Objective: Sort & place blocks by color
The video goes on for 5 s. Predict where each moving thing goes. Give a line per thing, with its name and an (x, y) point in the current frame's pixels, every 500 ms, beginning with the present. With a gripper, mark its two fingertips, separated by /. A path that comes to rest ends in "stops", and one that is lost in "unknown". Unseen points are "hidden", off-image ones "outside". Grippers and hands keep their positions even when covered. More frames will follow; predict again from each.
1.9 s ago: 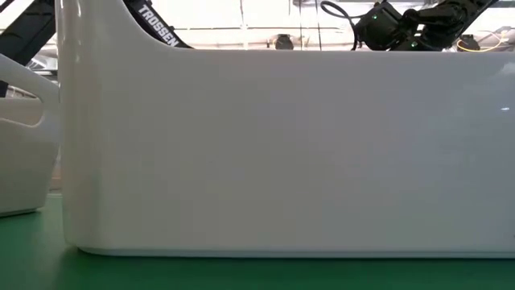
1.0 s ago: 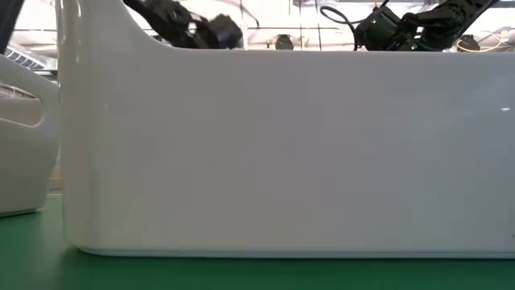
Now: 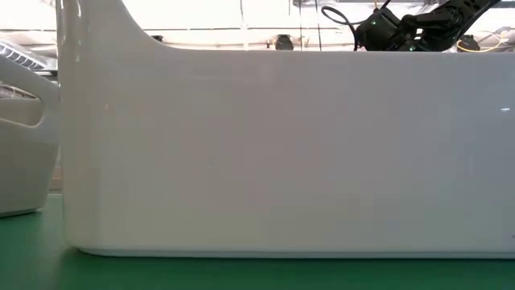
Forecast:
right gripper: (322, 105)/(334, 121) (322, 105)/(334, 121) (315, 85)/(325, 102) (308, 65)/(316, 84) (316, 39)/(320, 60) (340, 23)/(341, 45) (358, 37)/(360, 57) (372, 53)/(376, 73) (386, 61)/(391, 81) stops

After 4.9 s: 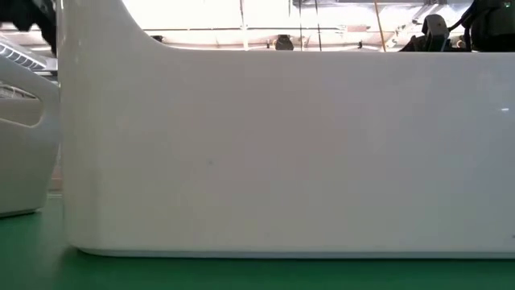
left gripper: (117, 44)/(113, 20) (149, 68)/(141, 48) (140, 74)/(135, 54) (130, 75)/(126, 55) (123, 74)/(119, 55) (121, 74)/(117, 55) (115, 73)/(111, 54) (109, 72)/(105, 53) (104, 72)/(100, 52) (99, 71)/(95, 52) (97, 71)/(93, 52)
right gripper: (386, 61)/(391, 81) (386, 61)/(391, 81) (379, 47)/(382, 69) (388, 25)/(385, 50) (402, 17)/(397, 41) (410, 20)/(409, 42) (416, 25)/(418, 45) (420, 30)/(425, 48) (423, 32)/(430, 49) (427, 34)/(434, 50) (428, 35)/(436, 51)

